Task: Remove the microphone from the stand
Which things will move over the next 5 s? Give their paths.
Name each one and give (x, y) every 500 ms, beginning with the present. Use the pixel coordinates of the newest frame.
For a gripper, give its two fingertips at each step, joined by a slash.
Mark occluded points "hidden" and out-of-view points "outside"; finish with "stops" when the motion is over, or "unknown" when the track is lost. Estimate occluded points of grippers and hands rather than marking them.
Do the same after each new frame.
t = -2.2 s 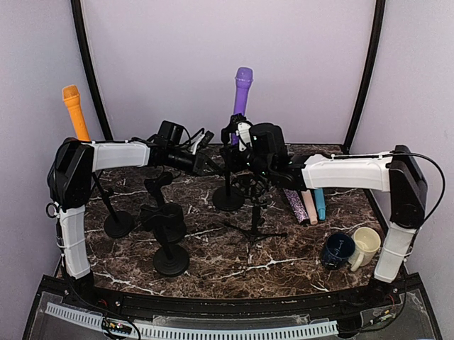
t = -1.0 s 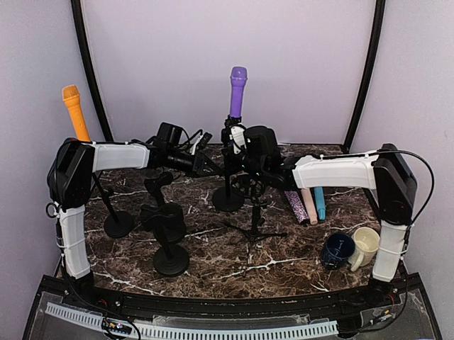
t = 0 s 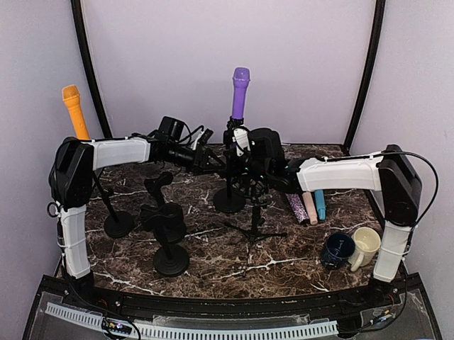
purple microphone: (238, 104) (236, 104) (235, 103) (235, 103) (235, 103) (236, 104) (248, 104) (266, 100) (271, 95) (260, 95) (254, 95)
black round-base microphone stand: (229, 181) (229, 181) (229, 181) (229, 181) (229, 181) (230, 180) (238, 178) (251, 173) (253, 172) (244, 174) (238, 174)
robot's left gripper: (217, 170)/(224, 166) (208, 150)/(217, 154) (216, 157)/(223, 167) (217, 162)/(226, 174) (215, 158)/(226, 168) (215, 154)/(225, 164) (218, 148)/(228, 161) (229, 140)/(239, 154) (230, 143)/(238, 157) (229, 150)/(236, 164) (224, 158)/(231, 173)
robot's right gripper: (226, 153)/(229, 152) (223, 153)/(234, 149) (227, 146)/(244, 141) (237, 134)/(262, 130) (223, 113)/(247, 110) (227, 121)/(238, 119) (241, 120)/(252, 119) (258, 114)/(269, 115) (260, 107)/(272, 109) (249, 110)/(261, 112) (242, 109)/(254, 111)

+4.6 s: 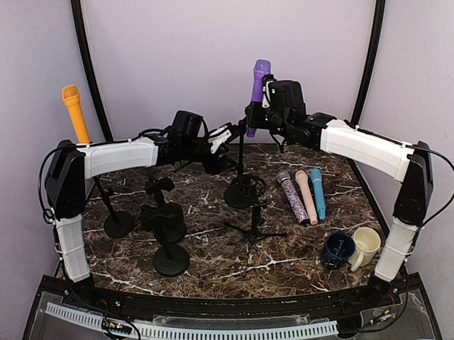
purple microphone: (258, 96) (254, 95) (253, 95) (249, 95) (249, 96) (250, 96) (249, 98) (248, 112) (249, 124) (250, 129) (250, 129)
black round-base microphone stand: (241, 174) (237, 174) (237, 174) (236, 174) (236, 174) (236, 174) (236, 176) (236, 179) (236, 182) stops
robot's left gripper: (228, 151)/(235, 164) (224, 159)/(230, 173) (225, 157)/(230, 170) (224, 161)/(230, 174) (210, 138)/(219, 150) (211, 138)/(221, 147) (215, 134)/(225, 141) (219, 147)/(228, 152) (220, 145)/(229, 149) (223, 140)/(232, 146) (231, 150)/(242, 158)
robot's right gripper: (246, 110)/(258, 112) (242, 109)/(254, 111) (242, 109)/(253, 111) (238, 110)/(250, 112) (238, 113)/(250, 114) (233, 118)/(253, 120) (235, 123)/(250, 123) (235, 124)/(249, 125) (239, 156)/(254, 155) (239, 151)/(263, 151) (256, 130)/(280, 133)

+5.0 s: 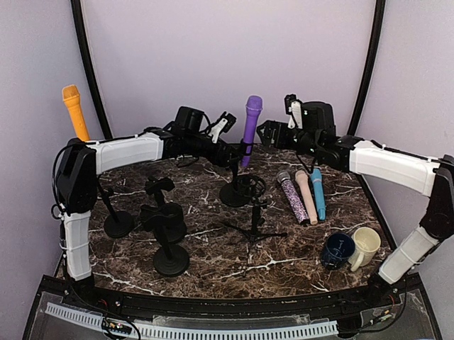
purple microphone: (250, 129) (250, 129) (250, 131) (250, 131) (250, 130) (250, 132) (252, 133) (254, 134) (256, 134) (258, 133) (261, 131)
robot's left gripper: (231, 149)/(241, 157) (235, 153)/(240, 157) (236, 157)/(239, 160) (236, 157)/(239, 160) (236, 157)/(238, 160) (236, 158)/(239, 161) (236, 159)/(239, 162) (237, 159)/(239, 163) stops
robot's right gripper: (256, 130)/(281, 133) (247, 130)/(270, 133) (244, 127)/(267, 129) (241, 126)/(255, 125) (246, 124)/(254, 123) (245, 127)/(253, 125) (248, 128)/(255, 127) (252, 128)/(260, 127) (257, 126)/(266, 127) (258, 125)/(267, 127) (260, 122)/(269, 123)

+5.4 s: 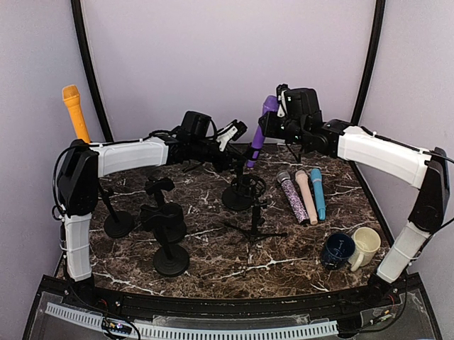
purple microphone: (262, 129) (266, 118) (301, 98) (337, 127) (351, 168) (336, 191) (328, 195) stops
robot's left gripper: (240, 157)/(243, 161) (240, 158)/(242, 161) (239, 158)/(242, 162) (232, 142)/(243, 153) (171, 129)/(186, 136) (145, 161)/(161, 165) (142, 158)/(157, 160) (127, 168)/(143, 167) (113, 181)/(132, 178) (92, 187)/(111, 180) (86, 183)/(105, 175)
robot's right gripper: (262, 120)/(271, 122) (267, 108)/(276, 110) (297, 88)/(306, 91) (341, 118)/(350, 121) (352, 156)/(361, 158) (332, 179)/(340, 180) (323, 184)/(331, 186) (319, 182)/(330, 185) (318, 182)/(333, 187) (318, 170)/(334, 177) (318, 162)/(333, 170)

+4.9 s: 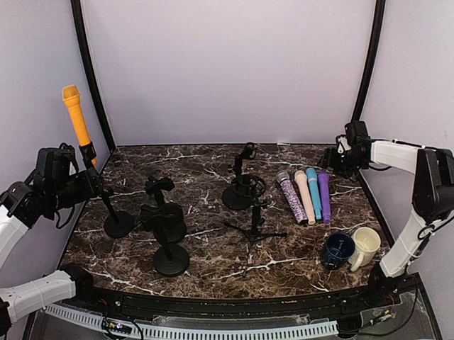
orange microphone: (79, 121) (79, 121) (79, 120) (94, 113) (130, 80) (173, 75) (196, 83) (202, 98) (215, 104) stops
black round-base microphone stand: (109, 202) (109, 202) (110, 202) (111, 196) (142, 160) (185, 155) (204, 169) (202, 185) (205, 188) stops
robot's left gripper: (83, 188)/(103, 179) (90, 178)/(101, 173) (94, 174)/(98, 173) (99, 167)/(103, 167) (132, 131)/(135, 131) (175, 127)/(177, 128) (196, 137)/(197, 139) (196, 152)/(197, 154) (196, 154)/(200, 161) (190, 135)/(199, 151) (197, 132)/(209, 147)
robot's right gripper: (318, 164)/(333, 172) (319, 158)/(334, 167) (320, 156)/(335, 165) (321, 155)/(336, 164) (323, 151)/(338, 160) (323, 150)/(338, 159) (317, 144)/(332, 153) (305, 143)/(320, 151) (278, 136)/(291, 139) (253, 152)/(266, 150) (249, 154)/(264, 151)

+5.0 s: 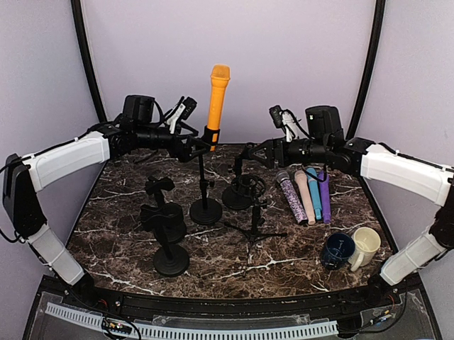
orange microphone: (216, 105) (216, 105) (211, 104) (201, 102) (190, 99) stops
black round-base microphone stand: (205, 188) (205, 188) (201, 186) (195, 184) (189, 181) stops
robot's left gripper: (198, 134)/(210, 149) (204, 148)/(206, 151) (198, 147)/(201, 151) (184, 142)/(186, 146) stops
robot's right gripper: (249, 154)/(264, 151) (247, 155)/(263, 151) (216, 161)/(231, 153) (197, 167)/(210, 160) (191, 175)/(201, 169) (190, 173)/(197, 170) (193, 179)/(198, 176) (193, 177)/(198, 175) (192, 178)/(196, 176) (193, 176)/(193, 176) (188, 176)/(195, 174)

